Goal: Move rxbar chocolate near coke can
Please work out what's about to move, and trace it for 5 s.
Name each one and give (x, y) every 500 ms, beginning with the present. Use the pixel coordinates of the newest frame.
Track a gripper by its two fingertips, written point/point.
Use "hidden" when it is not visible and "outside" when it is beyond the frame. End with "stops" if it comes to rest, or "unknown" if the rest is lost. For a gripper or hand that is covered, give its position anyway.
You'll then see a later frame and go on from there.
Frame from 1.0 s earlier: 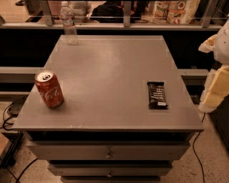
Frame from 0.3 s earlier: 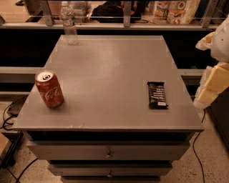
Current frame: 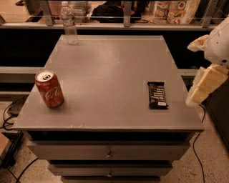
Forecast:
black rxbar chocolate: (157, 95) (157, 95) (157, 95) (157, 95) (157, 95) (157, 95) (157, 95) (157, 96) (156, 99) (154, 97) (150, 88)
robot gripper: (190, 104)/(188, 48) (174, 104)/(169, 54) (170, 104)/(164, 56) (168, 105)/(161, 57) (166, 107)/(160, 60) (166, 110)/(161, 65) (164, 113)/(159, 72) (160, 114)/(155, 79) (157, 110)/(151, 87) (155, 106)/(149, 86) (150, 99)/(143, 77)

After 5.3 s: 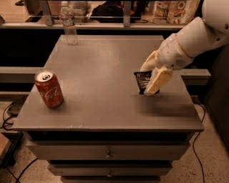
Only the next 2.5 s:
black rxbar chocolate: (147, 82) (136, 86) (122, 88) (106, 88) (94, 89) (88, 90)
robot gripper: (147, 93)/(140, 71) (137, 97)/(129, 75) (123, 100)/(115, 78) (107, 99)/(100, 77) (95, 99)/(89, 77) (89, 100)/(83, 78)

